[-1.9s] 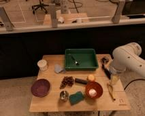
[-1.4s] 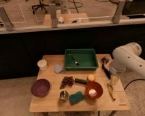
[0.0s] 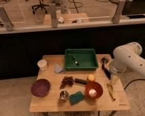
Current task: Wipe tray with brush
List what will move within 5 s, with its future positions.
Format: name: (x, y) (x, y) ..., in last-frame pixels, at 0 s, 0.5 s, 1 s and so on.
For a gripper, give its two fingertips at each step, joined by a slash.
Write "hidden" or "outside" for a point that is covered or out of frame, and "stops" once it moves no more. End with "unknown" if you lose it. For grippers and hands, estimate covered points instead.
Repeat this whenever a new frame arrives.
robot's right gripper: (112, 85)/(108, 68) (111, 77)/(107, 63) (104, 70)/(107, 57) (102, 68)/(107, 56) (104, 68)/(109, 56) (103, 69)/(109, 59) (103, 71)/(108, 61) (102, 71)/(108, 62) (102, 73)/(108, 64) (102, 72)/(107, 66) (104, 70)/(105, 68)

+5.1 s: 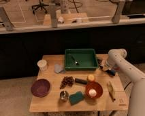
black dish brush: (105, 68) (104, 67) (104, 65) (104, 63) (104, 60) (103, 57) (100, 55) (95, 57) (93, 58) (91, 58) (87, 60)
green plastic tray: (81, 60) (80, 60) (80, 60) (80, 60) stops
robot's right gripper: (104, 70)/(105, 68) (103, 69)/(103, 68) (102, 68)/(103, 67) (101, 65)/(102, 64) (102, 62)/(103, 60) (101, 60)/(102, 59) (98, 59)/(99, 58) (92, 60)/(93, 58) (92, 60)/(92, 59) (90, 60)/(90, 59) (86, 61)/(86, 60)

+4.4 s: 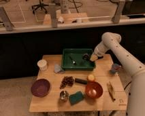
black dish brush: (92, 58) (88, 59) (84, 61) (84, 61) (86, 60) (87, 58) (83, 57) (79, 59) (82, 63) (87, 62) (89, 59)
metal spoon: (73, 61) (73, 61) (73, 61) (73, 61) (73, 61) (73, 61) (73, 61) (73, 61) (73, 61) (75, 61) (76, 59)
robot's right gripper: (91, 60)/(91, 59) (87, 61)/(87, 59) (82, 63)/(83, 62) (82, 63)/(82, 62) (87, 62)/(87, 61) (87, 60)/(88, 59) (81, 59)/(82, 58) (77, 61)/(77, 59) (80, 65)/(80, 64) (87, 65)/(87, 63) (89, 61)/(89, 60)

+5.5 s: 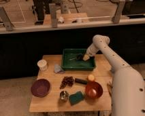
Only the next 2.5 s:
black dish brush: (85, 58) (79, 58) (83, 59) (88, 59) (93, 60) (90, 58)
robot's right gripper: (84, 59)/(84, 58) (78, 60)/(78, 59) (80, 63)/(80, 62) (87, 64)/(87, 63) (92, 62)/(92, 61) (89, 59)/(89, 58)

